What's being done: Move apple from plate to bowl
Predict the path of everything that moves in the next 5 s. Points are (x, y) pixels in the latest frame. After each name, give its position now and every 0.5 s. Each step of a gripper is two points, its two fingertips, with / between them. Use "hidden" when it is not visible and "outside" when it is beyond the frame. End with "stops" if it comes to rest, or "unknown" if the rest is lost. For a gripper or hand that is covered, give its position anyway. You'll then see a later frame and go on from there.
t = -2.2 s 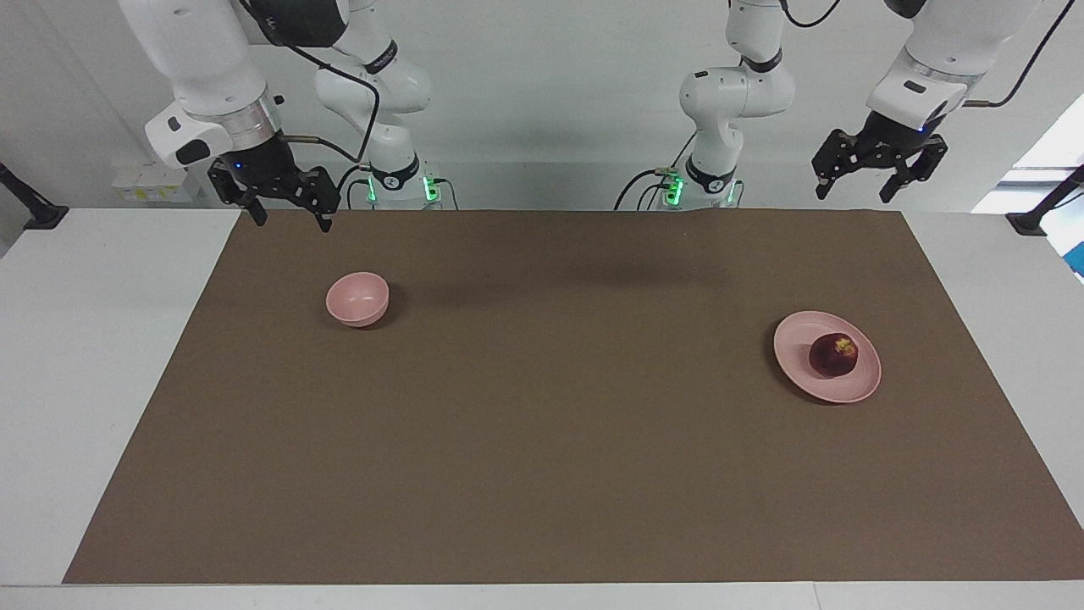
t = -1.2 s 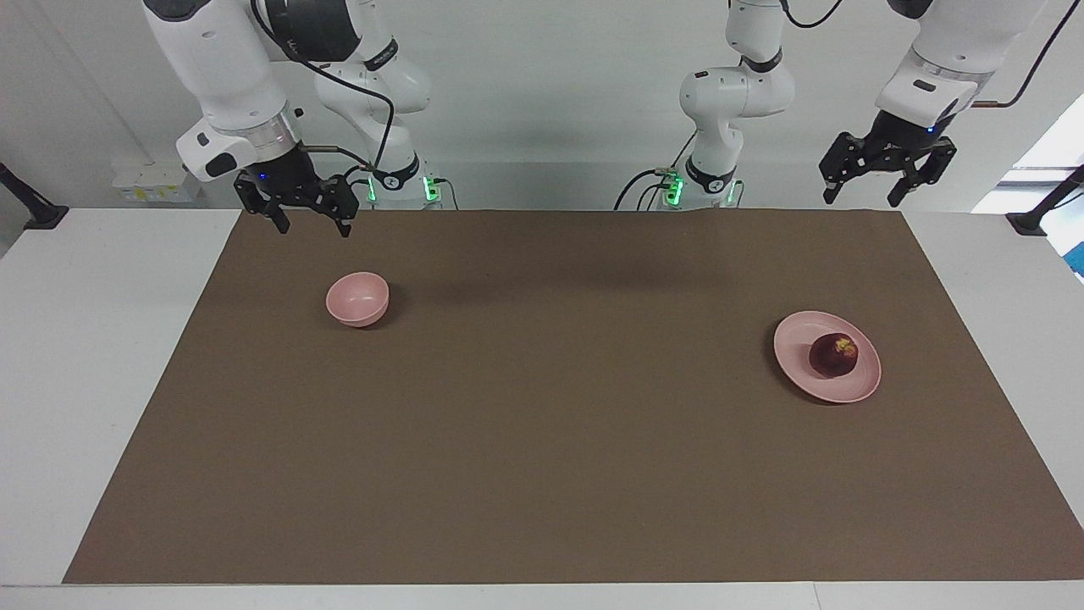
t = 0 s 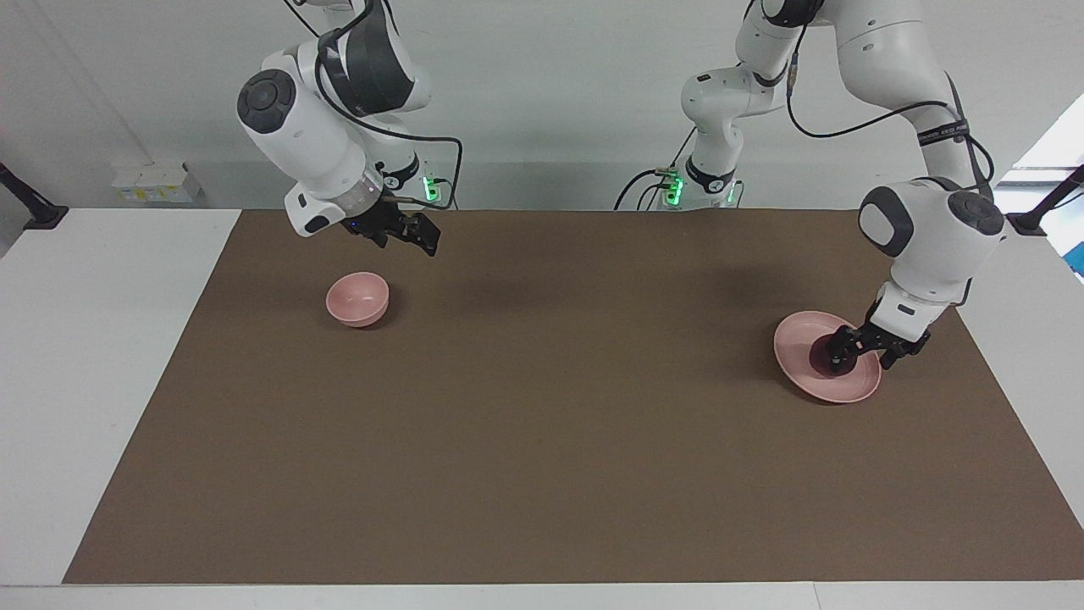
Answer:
dark red apple: (833, 354) (834, 354) (834, 353) (841, 345) (828, 318) (773, 281) (706, 250) (667, 244) (657, 249) (652, 248) (630, 248)
robot's left gripper: (837, 368)/(885, 365) (827, 365)/(871, 362) (819, 360)/(851, 358) (823, 356)/(855, 355) (833, 331)/(866, 336) (746, 263)/(771, 279) (695, 243)/(717, 262) (658, 238)/(679, 258) (647, 245)/(669, 264) (633, 243)/(655, 260) (629, 240)/(657, 257)
robot's right gripper: (386, 242)/(432, 250) (409, 247)/(453, 258) (420, 244)/(462, 257) (441, 245)/(479, 261) (468, 247)/(504, 265) (523, 254)/(552, 279) (561, 255)/(582, 285) (597, 239)/(617, 272) (626, 234)/(642, 267) (640, 231)/(651, 261) (636, 232)/(647, 262)

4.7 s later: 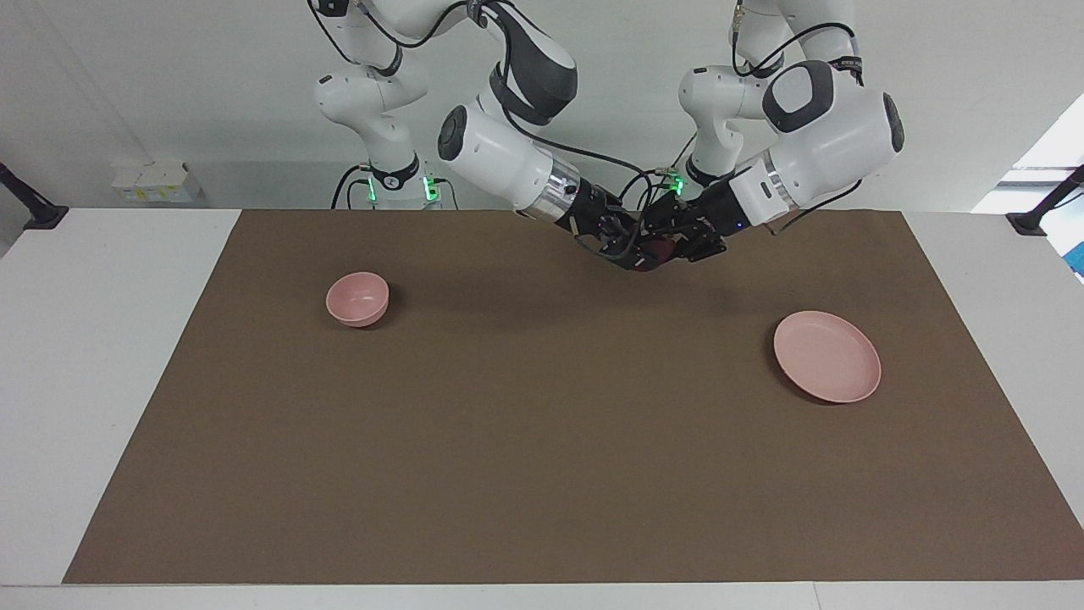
dark red apple: (650, 247) (617, 248) (571, 245) (488, 240) (404, 250) (363, 267) (356, 286) (356, 296) stops
robot's left gripper: (632, 243)/(655, 260) (634, 235)/(672, 251) (690, 228)/(739, 237) (761, 230)/(819, 234) (816, 217)/(873, 222) (841, 208)/(900, 211) stops
robot's right gripper: (640, 231)/(651, 261) (624, 235)/(635, 263) (563, 232)/(580, 258) (468, 227)/(496, 242) (391, 246)/(429, 254) (326, 265)/(366, 269) (340, 286)/(376, 290) (343, 295)/(375, 300) (329, 288)/(373, 292) (289, 274)/(339, 278) (245, 236)/(301, 242)

